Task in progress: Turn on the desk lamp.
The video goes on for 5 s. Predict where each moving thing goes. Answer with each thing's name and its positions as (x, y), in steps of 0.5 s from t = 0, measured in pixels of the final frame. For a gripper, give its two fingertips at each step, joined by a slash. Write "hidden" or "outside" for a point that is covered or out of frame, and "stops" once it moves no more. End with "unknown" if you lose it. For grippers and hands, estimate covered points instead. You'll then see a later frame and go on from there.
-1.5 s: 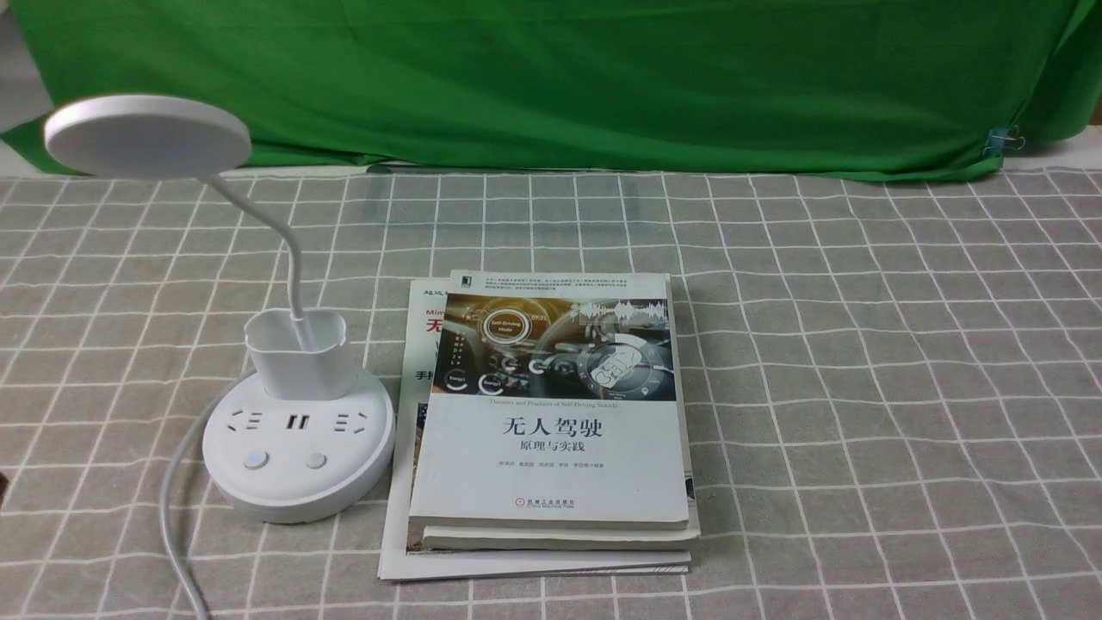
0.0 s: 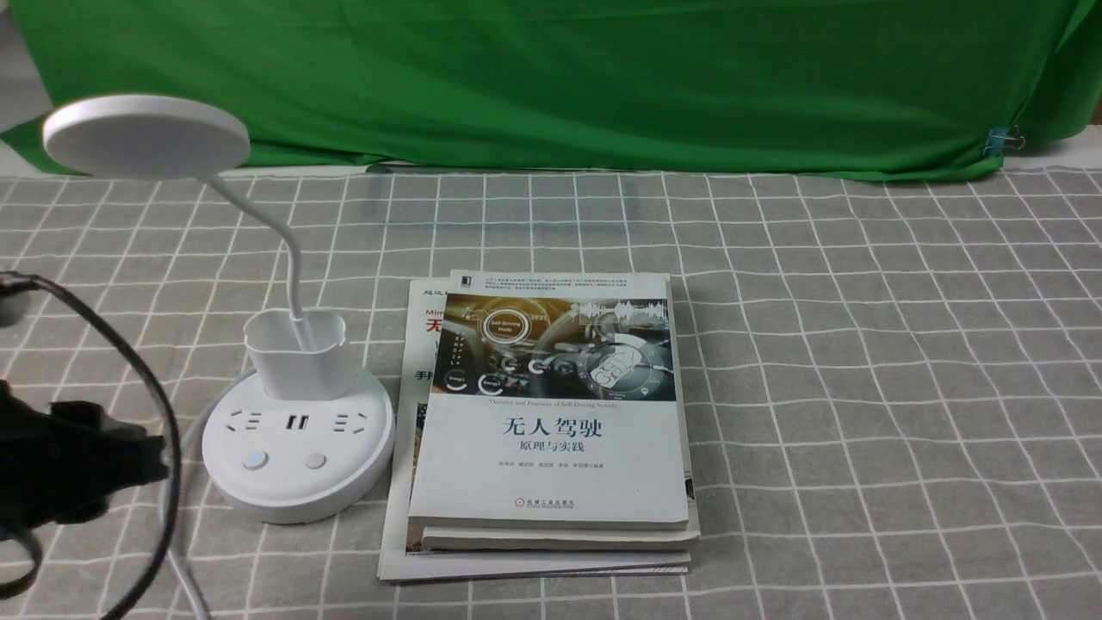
robot's left gripper: (90, 439)/(134, 438) (269, 498)/(273, 499) (311, 448)/(313, 449) (320, 444)/(322, 445) (320, 449)/(322, 450) (324, 450)/(326, 450) (324, 441)/(326, 441) stops

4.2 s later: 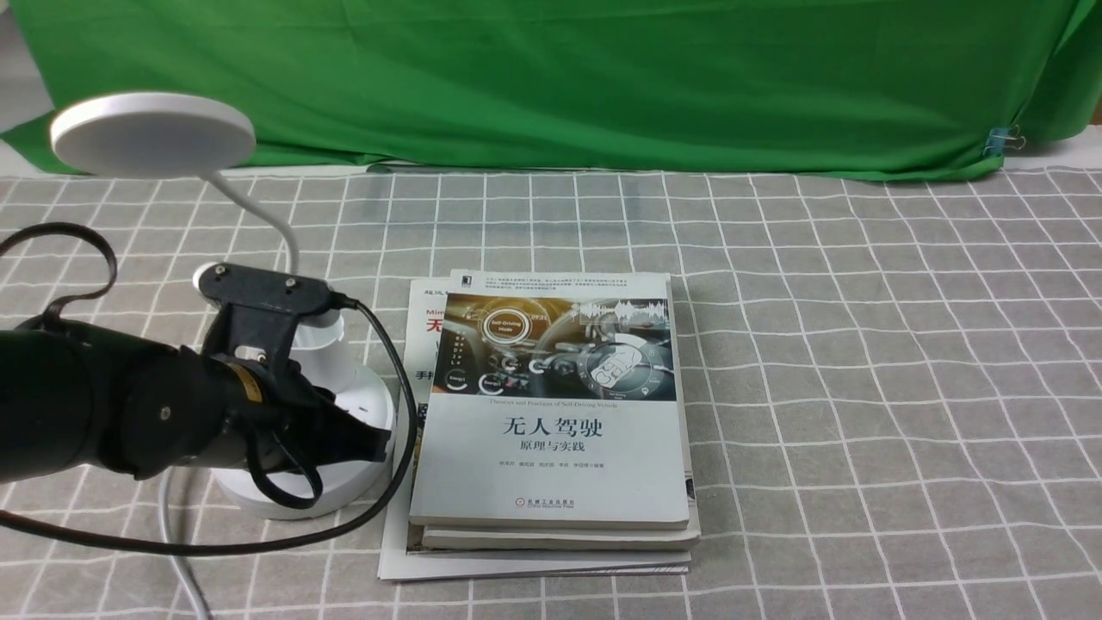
white desk lamp: (260, 331) (256, 333) (256, 333) (259, 330) (261, 328) (261, 327) (250, 343) (245, 351) stops
robot's left gripper: (333, 435)/(335, 436) (328, 436)/(330, 436) (320, 448)/(322, 448) (324, 450)/(326, 451) (323, 463)/(325, 463) (335, 445)/(337, 445) (295, 450)/(297, 450) (188, 427)/(191, 428) (40, 352)/(45, 353) outside (14, 551)/(18, 551)

